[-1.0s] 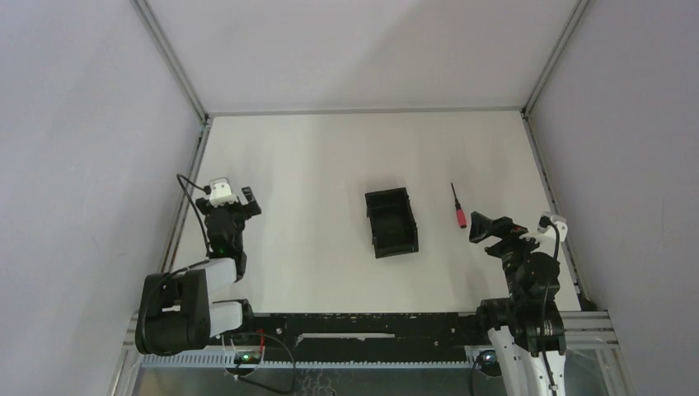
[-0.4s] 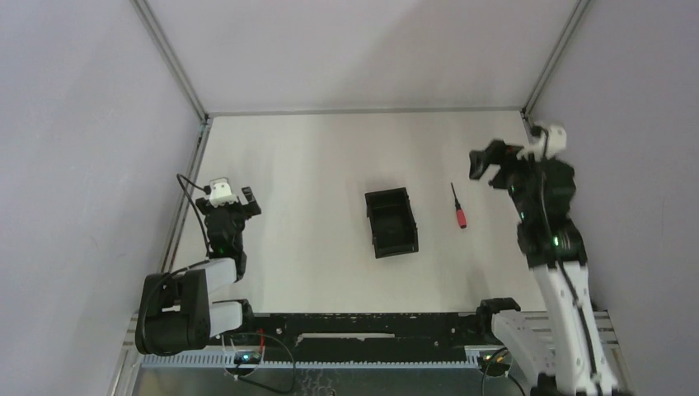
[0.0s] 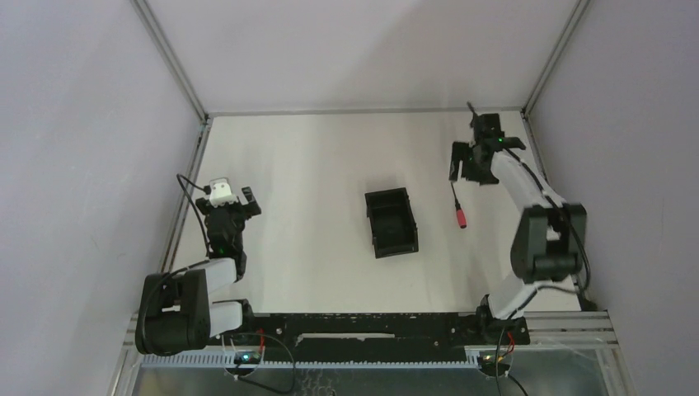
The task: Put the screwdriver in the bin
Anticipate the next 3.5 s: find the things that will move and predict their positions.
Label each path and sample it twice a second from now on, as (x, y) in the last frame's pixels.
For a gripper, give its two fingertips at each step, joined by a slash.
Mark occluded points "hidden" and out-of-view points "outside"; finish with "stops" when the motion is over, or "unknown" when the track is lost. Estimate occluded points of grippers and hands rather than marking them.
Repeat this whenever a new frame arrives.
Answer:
red-handled screwdriver: (459, 208) (459, 209) (464, 189) (413, 191) (389, 211) (389, 223) stops
right gripper: (452, 179)/(481, 184) (455, 201)/(467, 202) (462, 191)/(468, 190) (411, 194)/(419, 192) (387, 214)/(393, 211) (387, 225)/(393, 221) (391, 219)/(406, 211) (395, 211)/(416, 202)

